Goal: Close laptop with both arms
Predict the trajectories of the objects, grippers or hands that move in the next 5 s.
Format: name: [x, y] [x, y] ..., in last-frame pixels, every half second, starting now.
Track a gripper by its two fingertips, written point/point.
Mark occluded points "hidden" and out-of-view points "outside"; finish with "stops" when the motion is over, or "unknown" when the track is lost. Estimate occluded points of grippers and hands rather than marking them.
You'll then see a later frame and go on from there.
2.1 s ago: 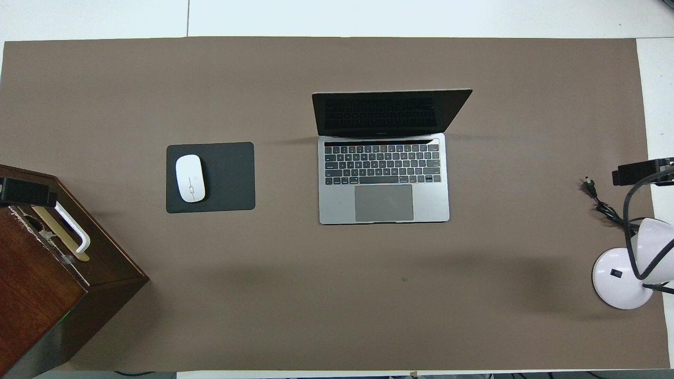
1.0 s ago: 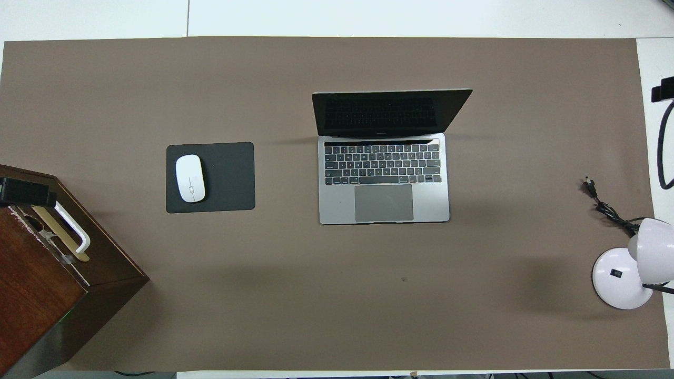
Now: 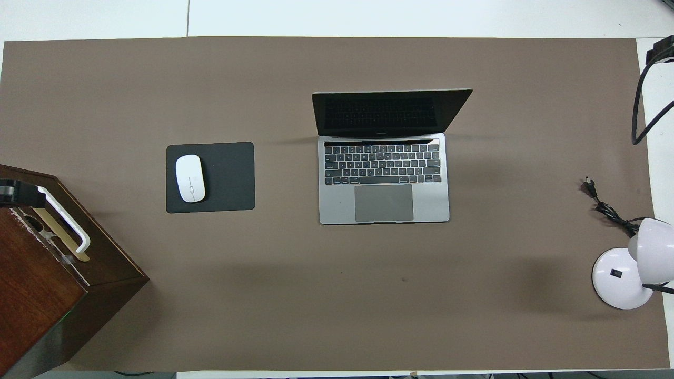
silver laptop: [388, 156] [388, 156] [388, 156] [388, 156] [388, 156] [388, 156] [388, 156] [387, 159] [387, 163] [385, 175] [385, 178]
robot's left gripper: [27, 196]/[8, 196] [17, 184]/[16, 184] [45, 154]/[45, 154] [118, 145]/[118, 145] [185, 154]/[185, 154] [253, 181]/[252, 181] [294, 187]/[294, 187] [309, 184]/[308, 184] [316, 189]/[316, 189] [319, 191]/[318, 190] [323, 195]/[323, 195]
robot's right gripper: outside/[657, 56] [655, 41]/[654, 41] [611, 19]/[611, 19] [537, 2]/[537, 2] [475, 5]/[475, 5] [431, 18]/[431, 18] [425, 34]/[425, 34] [422, 56]/[422, 56] [423, 91]/[423, 91] [424, 116]/[424, 116] [415, 148]/[415, 148]

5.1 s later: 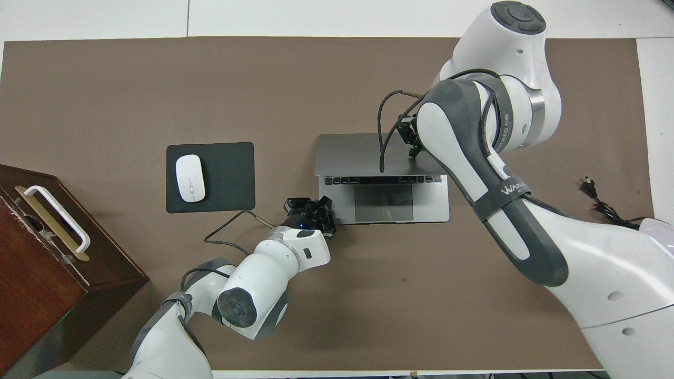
robot's left gripper: [324, 196]/[324, 196] [327, 199]/[326, 198] [326, 200]/[326, 200] [325, 201]/[325, 201] [324, 202]/[324, 202] [323, 203]/[323, 203] [323, 203]/[323, 203] [323, 203]/[323, 203] [315, 206]/[315, 206] [284, 213]/[283, 212] [206, 237]/[206, 237]
robot's right gripper: [412, 151]/[412, 151] [406, 157]/[406, 157] [403, 162]/[403, 162] [401, 165]/[401, 165] [399, 165]/[399, 165] [399, 165]/[398, 165] [412, 153]/[412, 153] [465, 131]/[465, 131] [560, 104]/[558, 104] [646, 120]/[602, 119] outside/[648, 135]

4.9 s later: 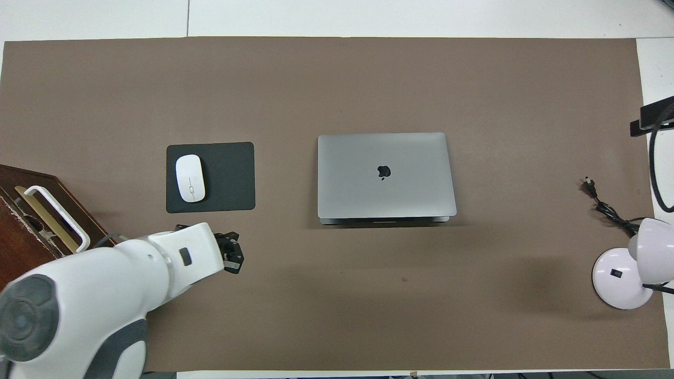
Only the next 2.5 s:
robot's left gripper: [232, 234]/[232, 234] [149, 233]/[119, 226] [91, 236]/[39, 233] [70, 228]/[12, 226] [21, 204]/outside [32, 182]/outside
robot's right gripper: outside/[634, 129] outside/[644, 157] [663, 167]/[601, 162] [657, 162]/[597, 158] [663, 167]/[602, 163] [667, 168]/[607, 163]

